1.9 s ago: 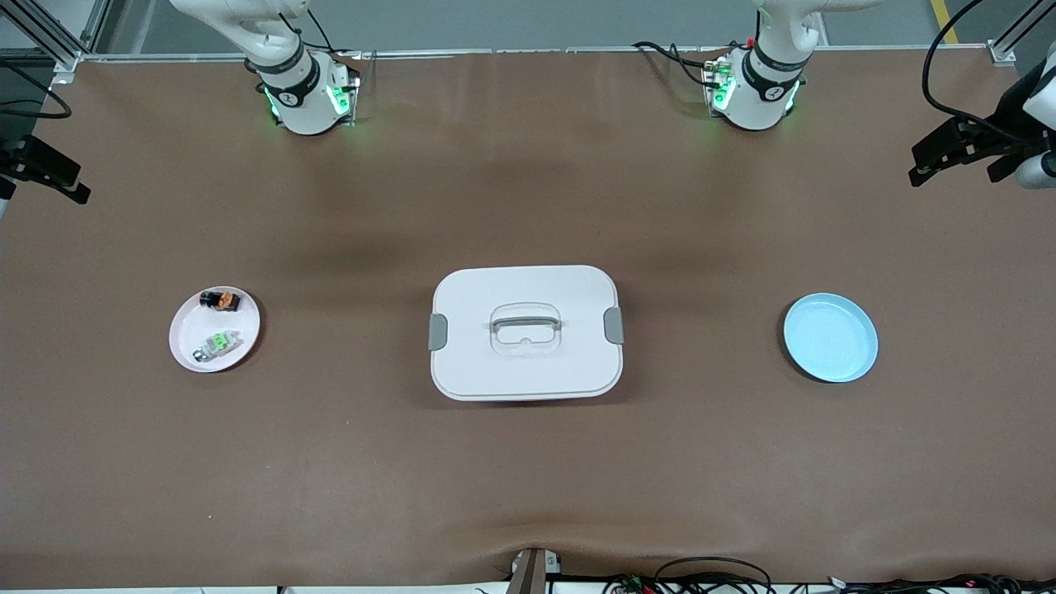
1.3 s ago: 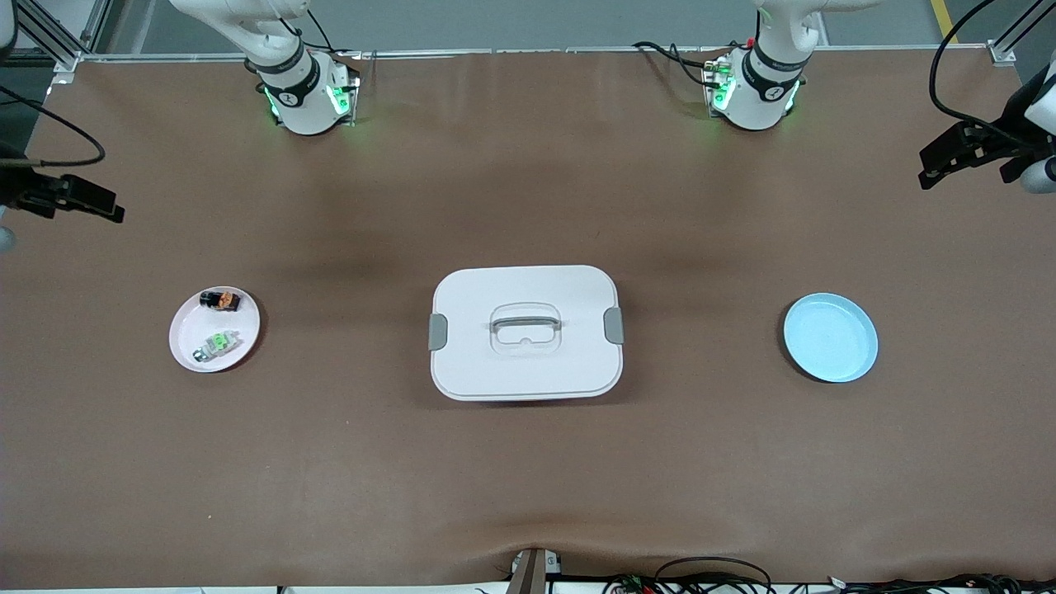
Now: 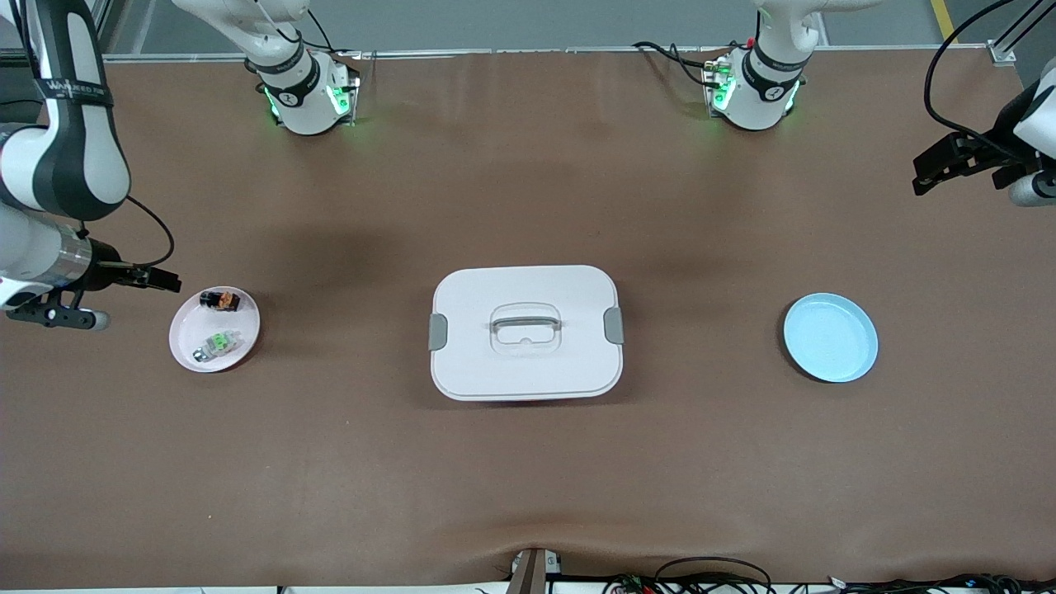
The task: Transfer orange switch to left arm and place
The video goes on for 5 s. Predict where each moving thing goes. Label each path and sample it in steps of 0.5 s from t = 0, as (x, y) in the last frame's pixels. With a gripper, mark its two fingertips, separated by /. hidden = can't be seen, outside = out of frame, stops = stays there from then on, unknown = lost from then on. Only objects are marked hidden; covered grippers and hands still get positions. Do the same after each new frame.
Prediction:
orange and black switch: (219, 300) (219, 300) (219, 300) (219, 300) (219, 300) (219, 300) (219, 300) (219, 300) (219, 300) (219, 298) (214, 273)
robot's right gripper: (126, 280)/(175, 287) (154, 289)/(199, 296) (175, 291)/(217, 298) (193, 296)/(233, 302) (196, 296)/(236, 302) (198, 295)/(238, 301) (198, 295)/(238, 301) (205, 296)/(237, 301) (204, 300)/(234, 303) (199, 303)/(230, 303) (164, 289)/(197, 288)

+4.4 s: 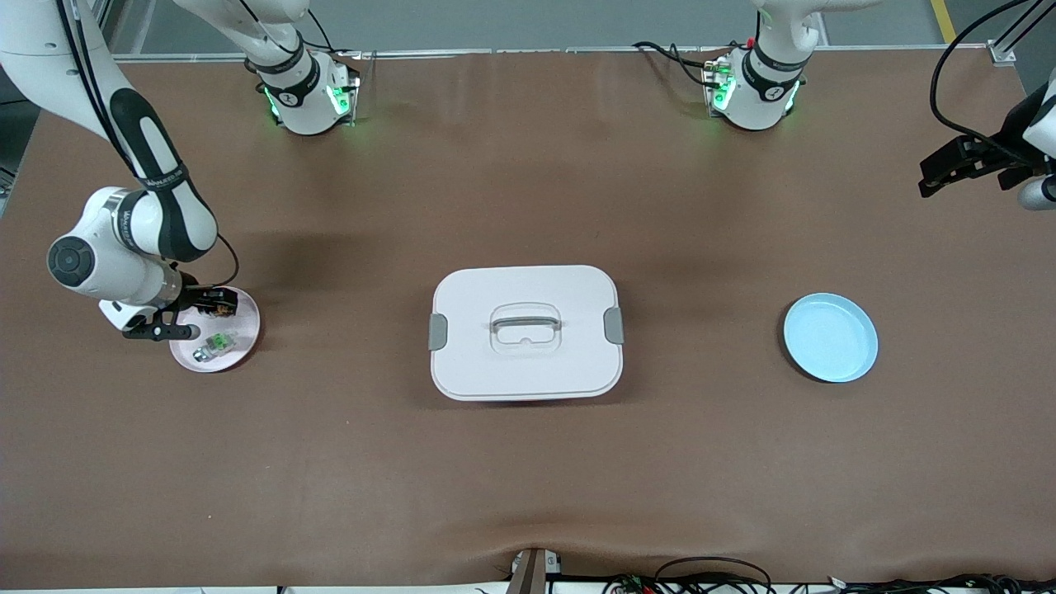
orange and black switch: (219, 300) (215, 276) (210, 252) (214, 229) (270, 210) (368, 188) (453, 180) (516, 177) (557, 181) stops
robot's left gripper: (924, 191)/(997, 184) (922, 192)/(995, 185) (905, 192)/(975, 187) (841, 194)/(896, 184) (765, 184)/(805, 158) (698, 184)/(730, 144) (685, 191)/(715, 150) (686, 191)/(724, 166) (644, 163)/(694, 162) (641, 150)/(694, 167) (628, 159)/(674, 181)
robot's right gripper: (201, 303)/(231, 303) (168, 291)/(201, 290) (140, 259)/(179, 256) (184, 223)/(228, 226) (252, 194)/(289, 206) (352, 167)/(385, 190) (446, 159)/(469, 192) (514, 157)/(530, 195) (557, 163)/(568, 202) stops

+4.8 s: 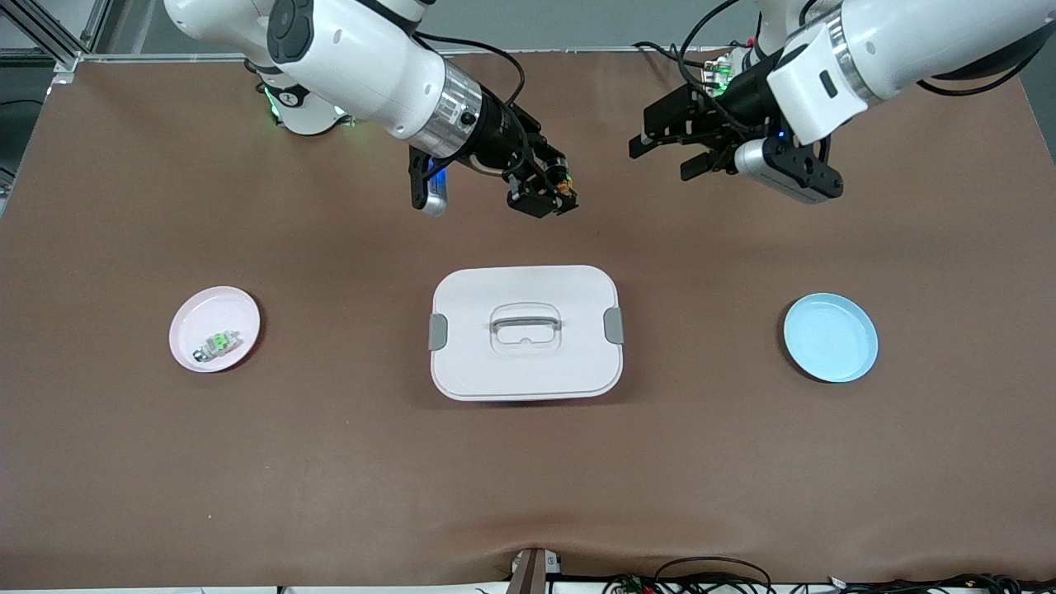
orange and black switch: (561, 183) (561, 183) (561, 183) (561, 183) (561, 183) (561, 183) (562, 184) (596, 211) (661, 234) (745, 251) (820, 264)
robot's left gripper: (632, 151)/(679, 172) (613, 167)/(654, 190) (583, 172)/(619, 193) (564, 169)/(599, 192) (539, 174)/(570, 195) (544, 182)/(560, 192) (545, 182)/(561, 193) (573, 202)/(589, 211) (644, 232)/(662, 240) (751, 250)/(770, 257) (832, 261)/(851, 271)
robot's right gripper: (561, 164)/(569, 205) (560, 165)/(569, 206) (561, 165)/(569, 206) (561, 164)/(570, 205) (561, 164)/(570, 205) (561, 164)/(570, 205) (562, 165)/(570, 206) (561, 165)/(570, 213) (546, 161)/(557, 216) (447, 135)/(476, 183) (326, 133)/(373, 155)

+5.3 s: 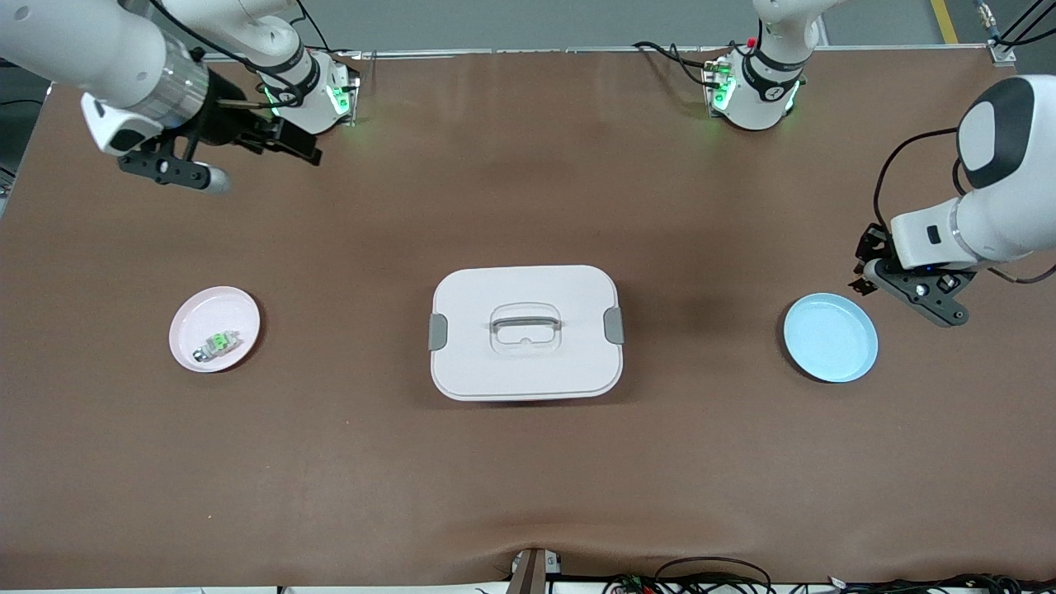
orange and black switch: (868, 272) (872, 305) (867, 325) (860, 334) (845, 335) (833, 334) stops
robot's left gripper: (860, 269)/(877, 281) (878, 299)/(891, 314) (866, 319)/(876, 335) (860, 328)/(867, 345) (848, 330)/(852, 346) (834, 329)/(837, 345) (830, 325)/(833, 343) (843, 321)/(856, 365) (862, 325)/(897, 367) (867, 323)/(924, 347) (880, 320)/(943, 328)
robot's right gripper: (265, 148)/(318, 158) (172, 179)/(227, 180) (101, 190)/(158, 192) (67, 197)/(130, 201) (58, 197)/(121, 202) (43, 195)/(106, 202) (39, 194)/(103, 202) (32, 194)/(98, 200) (25, 194)/(92, 199) stops

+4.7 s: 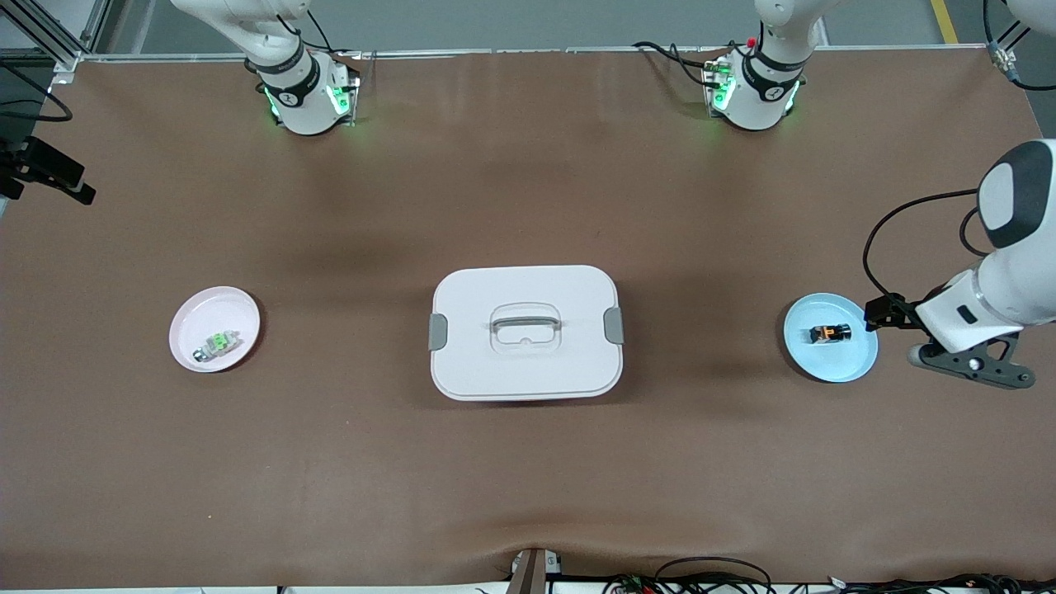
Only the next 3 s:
robot's left gripper: (871, 326)/(931, 342) (898, 309)/(963, 312) (926, 280)/(998, 276) (917, 219)/(990, 214) (897, 191)/(970, 188) (905, 191)/(976, 188) (907, 191)/(978, 188)

